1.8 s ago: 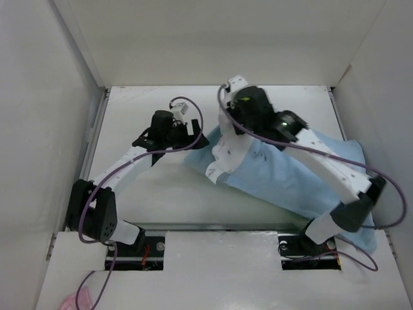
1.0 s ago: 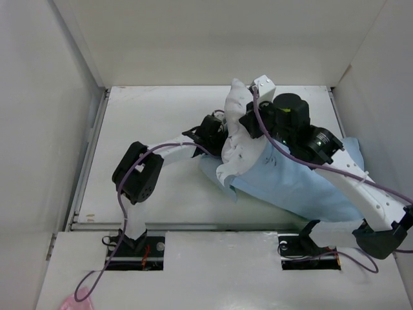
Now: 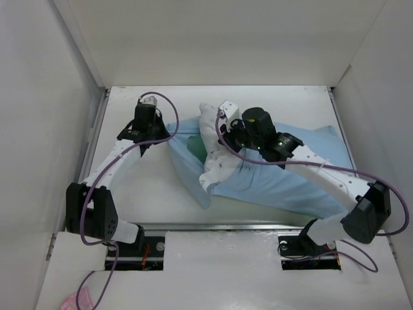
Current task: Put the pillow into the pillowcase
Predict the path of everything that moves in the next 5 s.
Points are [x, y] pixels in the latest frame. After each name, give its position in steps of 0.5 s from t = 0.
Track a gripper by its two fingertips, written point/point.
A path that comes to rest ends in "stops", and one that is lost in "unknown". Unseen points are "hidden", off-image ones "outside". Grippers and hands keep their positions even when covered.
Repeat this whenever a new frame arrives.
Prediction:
white pillow: [268, 163] [265, 163] [264, 163] [265, 163] [269, 163] [270, 163] [270, 162] [270, 162] [274, 162] [276, 157] [282, 154]
blue and green pillowcase: [267, 166] [264, 164] [262, 163] [263, 163] [268, 163] [268, 163] [268, 162] [269, 162] [272, 159] [271, 156] [278, 153]
robot's left gripper: [167, 135]/[168, 134] [173, 117]/[174, 117] [165, 114]/[166, 114] [154, 90]/[156, 89] [188, 135]/[201, 135] [200, 134]/[209, 135] [187, 126]/[201, 126] [202, 127]/[203, 127] [186, 113]/[187, 113] [187, 126]/[188, 126] [182, 122]/[183, 122]
robot's right gripper: [220, 141]/[220, 141] [201, 168]/[201, 168] [199, 157]/[199, 157] [201, 147]/[203, 145] [203, 148]/[214, 133] [207, 149]/[218, 135] [201, 138]/[213, 125] [202, 138]/[213, 127] [220, 129]/[220, 129] [221, 118]/[221, 118] [229, 112]/[229, 112]

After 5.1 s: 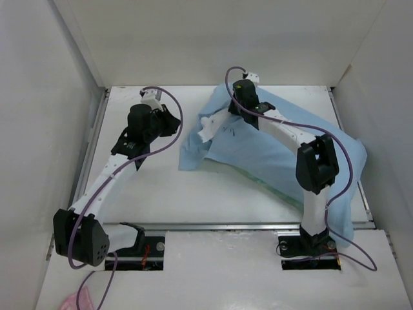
white pillow: [283, 153] [285, 151] [288, 151] [292, 151] [293, 153] [294, 154] [295, 154] [297, 156] hidden [285, 158] [285, 158]
blue and green pillowcase: [279, 152] [283, 151] [287, 151] [290, 151] [292, 153] [293, 154] [294, 154] [291, 156] [283, 157] [279, 158] [279, 158]
robot's left gripper: [179, 121]/[180, 121] [186, 128]/[191, 127] [173, 127]/[186, 123] [179, 130]/[193, 126] [200, 125]/[213, 123] [209, 138]/[221, 135] [215, 136]/[215, 136] [199, 122]/[200, 122] [200, 116]/[200, 116] [187, 112]/[201, 111] [193, 136]/[201, 135]
robot's right gripper: [233, 105]/[233, 105] [222, 100]/[242, 100] [202, 117]/[213, 101] [221, 127]/[221, 127] [221, 131]/[221, 131] [221, 130]/[221, 130] [228, 127]/[228, 127] [226, 134]/[226, 134] [202, 146]/[209, 139] [215, 112]/[232, 98] [220, 124]/[238, 114]

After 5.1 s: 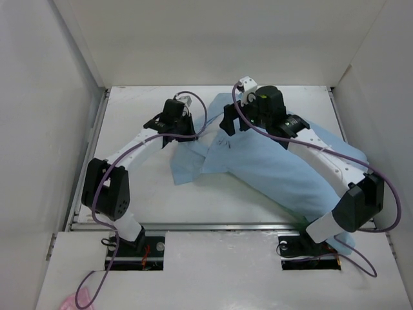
white pillow: [285, 158] hidden hidden hidden hidden hidden [292, 163] [292, 164] [292, 164] hidden hidden
blue and green pillowcase: [279, 158] [281, 157] [286, 156] [299, 154] [292, 159] [289, 160] [288, 163] [288, 165] [288, 165] [288, 167] [271, 165]
robot's left gripper: [195, 137]/[196, 137] [194, 116]/[195, 115] [210, 123]/[211, 123] [219, 144]/[221, 144] [206, 135]/[219, 136] [214, 114]/[229, 117] [218, 131]/[219, 131] [218, 137]/[225, 140] [215, 116]/[227, 119] [241, 136]/[242, 136] [217, 133]/[236, 138]
robot's right gripper: [220, 125]/[237, 115] [205, 131]/[205, 131] [204, 134]/[213, 130] [230, 113]/[247, 108] [226, 129]/[245, 123] [240, 121]/[240, 121] [250, 123]/[252, 122] [236, 121]/[249, 119] [241, 117]/[241, 117] [244, 110]/[244, 110] [230, 114]/[230, 114]

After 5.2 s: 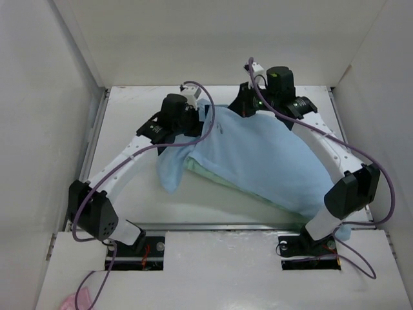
blue and green pillowcase: [258, 161] [254, 165] [252, 167] [251, 167] [244, 166] [238, 164] [236, 163] [232, 162] stops
robot's left gripper: [196, 125]/[217, 128] [185, 144]/[198, 142] [167, 130]/[174, 128] [197, 133]/[199, 132] [195, 138]/[199, 137] [174, 126]/[195, 126] [197, 142]/[198, 142] [178, 166]/[178, 165] [147, 175]/[164, 160] [133, 138]/[153, 123] [146, 141]/[161, 128]
robot's right gripper: [228, 110]/[228, 110] [219, 118]/[219, 118] [206, 124]/[206, 124] [197, 123]/[197, 123] [186, 122]/[186, 122] [191, 111]/[191, 111] [190, 110]/[190, 110] [172, 133]/[172, 133] [166, 124]/[181, 113] [276, 82]/[296, 85] [293, 110]/[312, 118]

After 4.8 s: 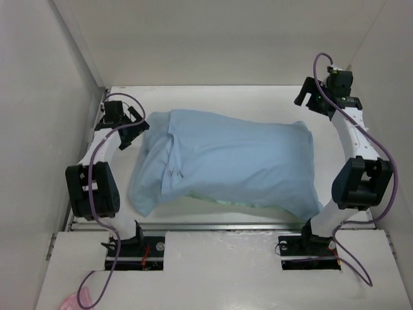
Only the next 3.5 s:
blue and green pillowcase: [227, 162] [236, 163] [236, 162] [220, 157] [221, 112] [219, 77] [210, 126] [208, 125]
robot's left gripper: [131, 142]/[148, 128] [179, 127]/[180, 126] [175, 114]/[176, 114] [154, 115]/[155, 114] [146, 63]/[147, 63] [129, 112]/[145, 102] [97, 143]/[112, 120] [87, 129]/[105, 107]
robot's right gripper: [295, 101]/[314, 108] [286, 124]/[296, 129] [295, 110]/[313, 117] [293, 133]/[312, 142] [289, 62]/[289, 62] [280, 116]/[297, 119] [313, 110]/[337, 118] [309, 107]/[330, 116]

